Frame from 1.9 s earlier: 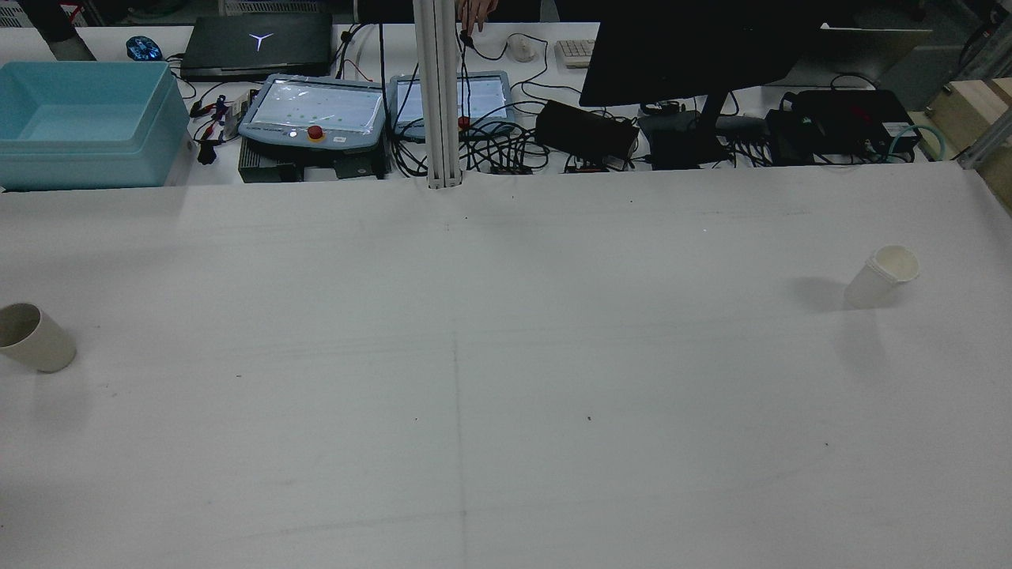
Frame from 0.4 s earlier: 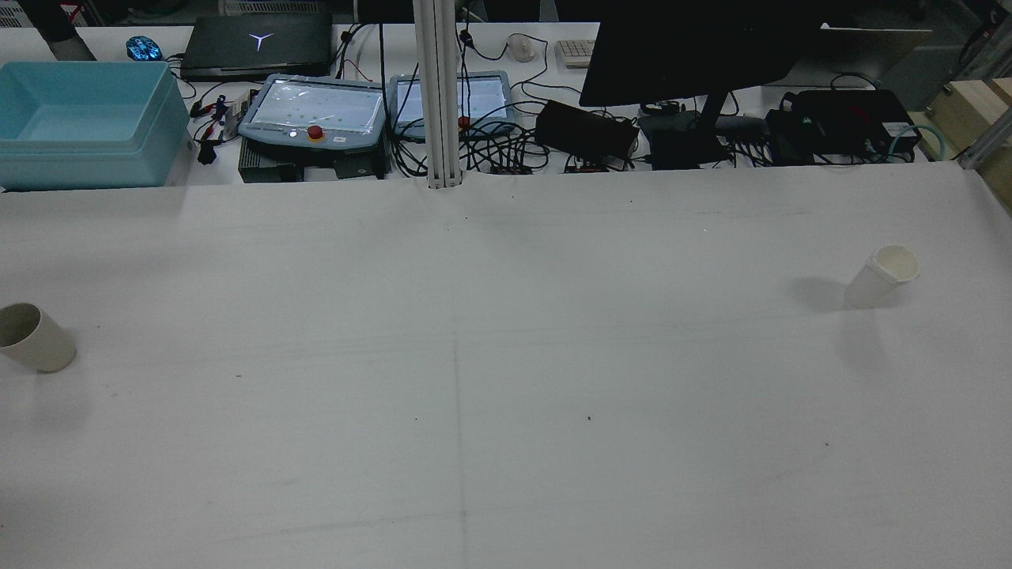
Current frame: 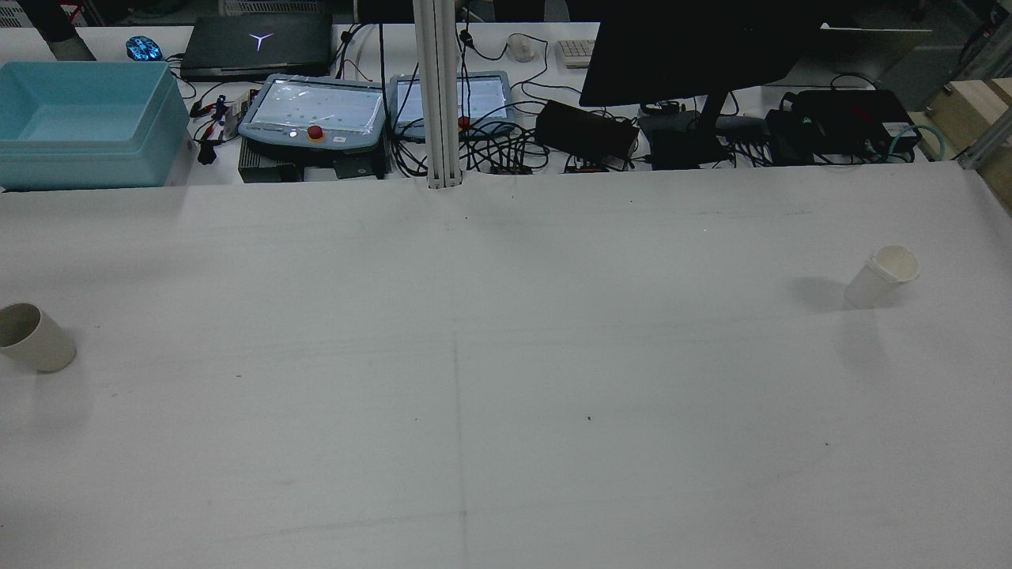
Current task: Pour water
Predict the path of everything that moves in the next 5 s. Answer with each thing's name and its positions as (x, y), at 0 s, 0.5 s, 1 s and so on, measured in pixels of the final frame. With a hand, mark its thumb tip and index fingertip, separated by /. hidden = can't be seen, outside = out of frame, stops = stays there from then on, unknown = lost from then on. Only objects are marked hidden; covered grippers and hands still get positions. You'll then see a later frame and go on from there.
left robot hand: outside outside outside outside outside outside outside (1, 380)/(24, 278) (8, 383)/(39, 273) (16, 386)/(54, 269) (31, 386)/(68, 269)

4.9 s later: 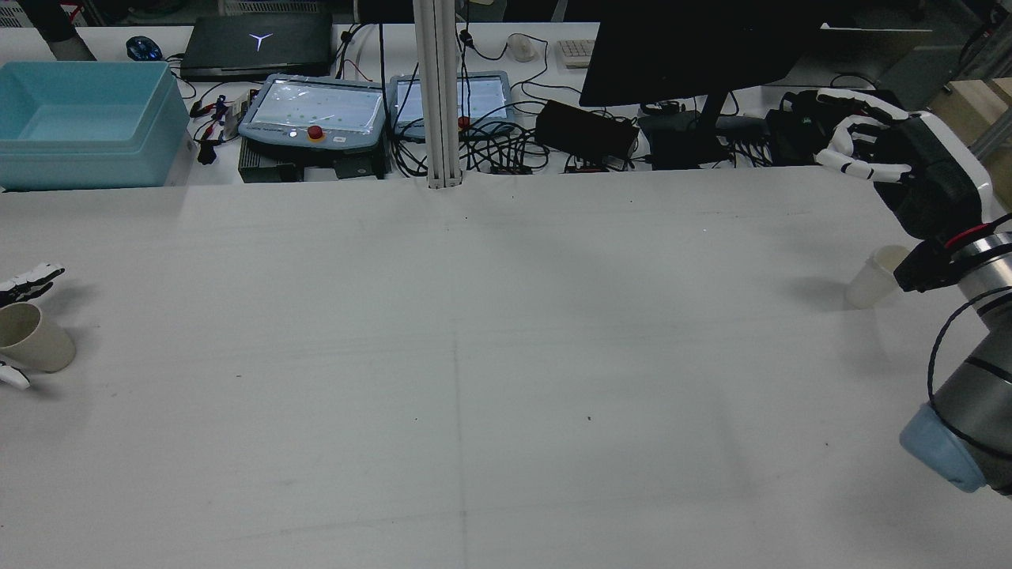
beige paper cup: (33, 337) (38, 336) (43, 335) (59, 321) (75, 307) (93, 294) (114, 286) (138, 301) (157, 312) (162, 309) (166, 306)
left robot hand: (28, 386)/(65, 269) (42, 388)/(80, 270) (55, 390)/(95, 272) (77, 364)/(110, 259) (99, 338)/(125, 247) (121, 318)/(142, 236) (141, 308)/(166, 228) (166, 323)/(190, 243) (186, 334)/(210, 254) (190, 331)/(214, 251) (194, 328)/(218, 249)
right robot hand: (816, 156)/(803, 96) (825, 159)/(814, 96) (835, 161)/(824, 95) (865, 165)/(862, 90) (895, 168)/(901, 84) (927, 193)/(937, 104) (961, 261)/(968, 172) (968, 281)/(973, 199) (966, 297)/(970, 220) (935, 299)/(938, 222) (905, 301)/(906, 224)

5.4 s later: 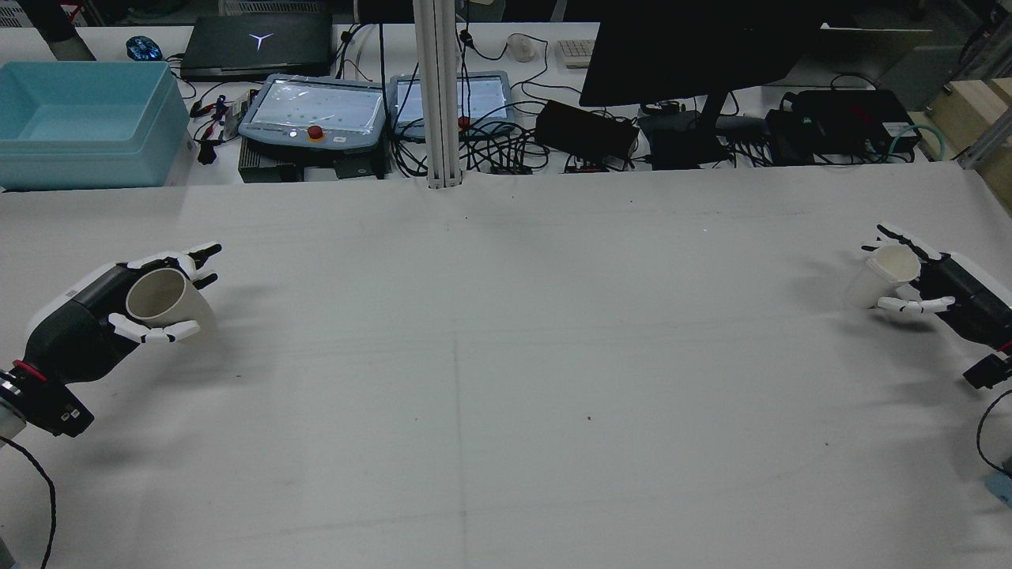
beige paper cup: (169, 303) (167, 305) (163, 307) (192, 302) (274, 292) (355, 282) (440, 286) (525, 297) (557, 289) (551, 274) (557, 272)
white paper cup: (881, 277) (875, 275) (868, 280) (859, 250) (859, 179) (859, 108) (825, 69) (776, 46) (667, 103) (622, 182) (602, 221)
left robot hand: (198, 326)/(221, 247) (194, 327)/(218, 247) (190, 329)/(215, 250) (221, 325)/(244, 246) (302, 317)/(323, 239) (383, 309)/(402, 233) (464, 316)/(484, 241) (547, 330)/(568, 257) (577, 324)/(598, 253) (573, 308)/(593, 237) (577, 307)/(596, 236)
right robot hand: (878, 302)/(878, 226) (857, 306)/(853, 236) (843, 296)/(827, 253) (833, 272)/(814, 217) (830, 215)/(808, 146) (828, 158)/(802, 76) (806, 126)/(765, 41) (776, 107)/(712, 24) (686, 161)/(609, 92) (638, 229)/(570, 164) (621, 264)/(561, 202)

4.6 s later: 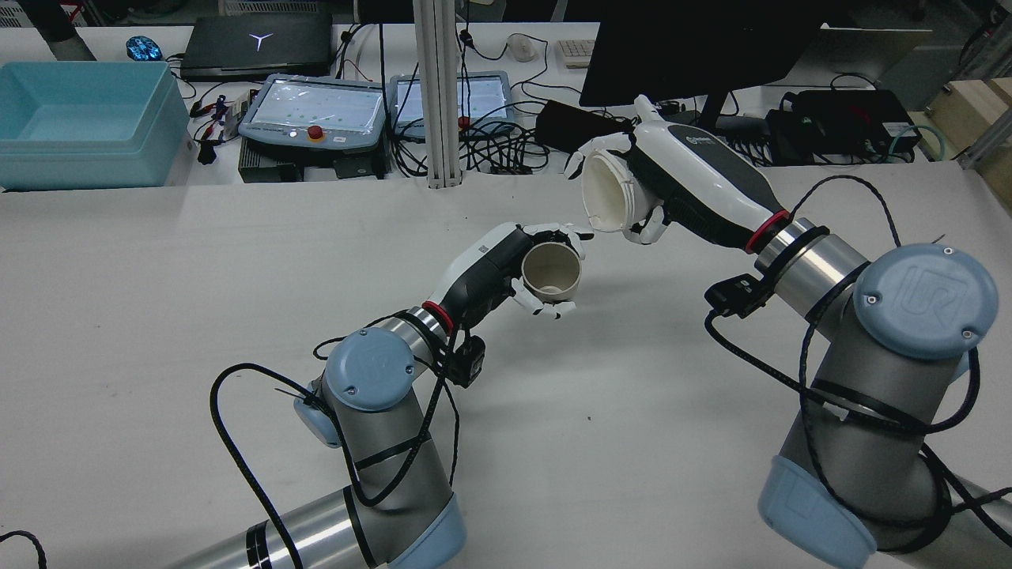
beige paper cup: (550, 272) (553, 273) (523, 278) (415, 270) (338, 228) (253, 202) (195, 226) (120, 260) (83, 289) (63, 308) (52, 319)
white paper cup: (617, 191) (609, 215) (667, 158) (845, 42) (958, 32) (980, 110) (987, 166) (987, 204) (982, 220) (977, 225) (970, 228)
left robot hand: (572, 307)/(593, 236) (574, 307)/(594, 236) (549, 311)/(571, 239) (442, 303)/(471, 226) (364, 254)/(398, 182) (275, 229)/(314, 159) (215, 251)/(256, 185) (142, 287)/(183, 219) (105, 315)/(145, 247) (86, 332)/(124, 265) (64, 353)/(114, 269)
right robot hand: (632, 237)/(566, 172) (626, 259)/(566, 195) (667, 212)/(612, 125) (817, 109)/(800, 52) (912, 95)/(879, 49) (942, 157)/(932, 63) (954, 205)/(942, 119) (955, 238)/(945, 163) (953, 252)/(944, 178) (949, 257)/(941, 181) (942, 260)/(937, 183)

